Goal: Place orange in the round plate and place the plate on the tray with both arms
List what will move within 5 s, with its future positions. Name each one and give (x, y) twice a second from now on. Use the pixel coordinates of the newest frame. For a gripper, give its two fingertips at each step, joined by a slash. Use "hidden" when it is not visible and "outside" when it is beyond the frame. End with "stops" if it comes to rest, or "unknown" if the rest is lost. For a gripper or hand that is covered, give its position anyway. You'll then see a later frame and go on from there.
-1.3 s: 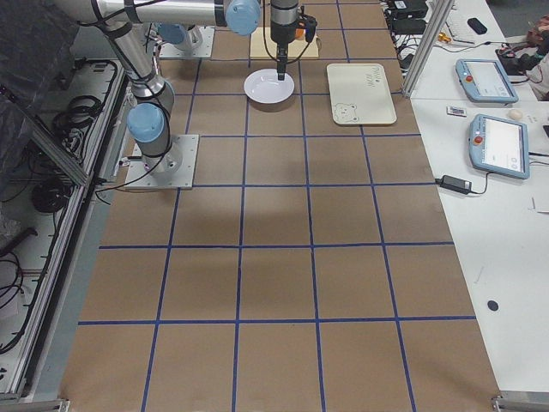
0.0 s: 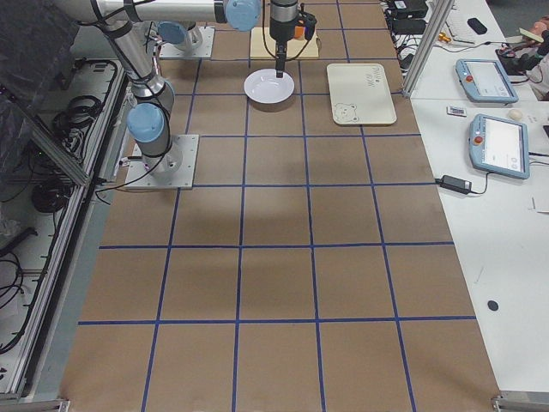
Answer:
orange: (298, 33) (298, 33) (298, 33) (298, 33) (298, 33) (298, 33) (298, 33) (298, 33) (295, 36) (286, 45) (277, 53)
robot's left gripper: outside outside outside outside outside/(318, 9) (303, 7)/(305, 18) (296, 18)/(296, 29) (296, 25)/(296, 34) (298, 23)/(299, 31) (299, 19)/(303, 26) (285, 41)/(289, 49)

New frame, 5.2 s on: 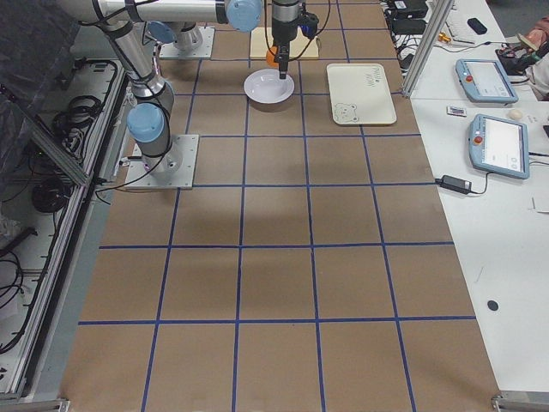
orange: (274, 57) (270, 66) (267, 76) (264, 84) (264, 84) hidden hidden hidden hidden hidden hidden
robot's left gripper: (274, 51)/(276, 61) (264, 73)/(265, 82) (264, 74)/(267, 85) (282, 40)/(286, 50) outside/(297, 2) outside stops
robot's right gripper: (283, 62)/(283, 79) (284, 67)/(283, 83) (283, 70)/(282, 86) (289, 75)/(288, 91) (298, 81)/(297, 100) (295, 88)/(293, 108) (292, 89)/(291, 109) (285, 89)/(285, 108) (282, 90)/(282, 106) (280, 92)/(280, 107) (277, 93)/(277, 104)

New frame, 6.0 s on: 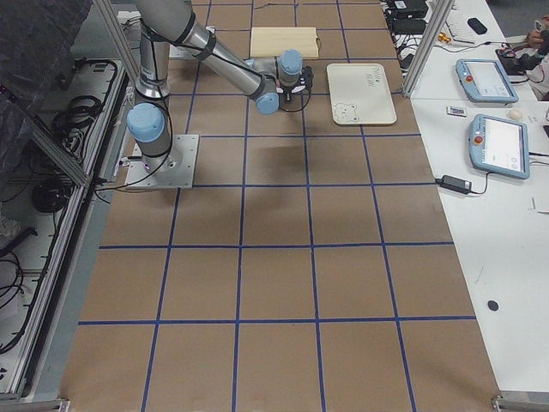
orange: hidden hidden hidden (347, 70) (351, 74) (357, 81) hidden hidden (357, 86) stops
white round plate: (273, 77) (290, 75) (308, 73) (336, 73) (353, 77) (360, 84) (360, 87) stops
robot's right gripper: (287, 91)/(287, 93) (302, 85)/(302, 87) (321, 84)/(321, 86) (345, 87)/(345, 89) (359, 96)/(359, 97) (360, 101)/(360, 102) (362, 103)/(361, 108) (367, 89)/(365, 109) (361, 75)/(359, 96) (333, 69)/(330, 88) (304, 66)/(301, 83)

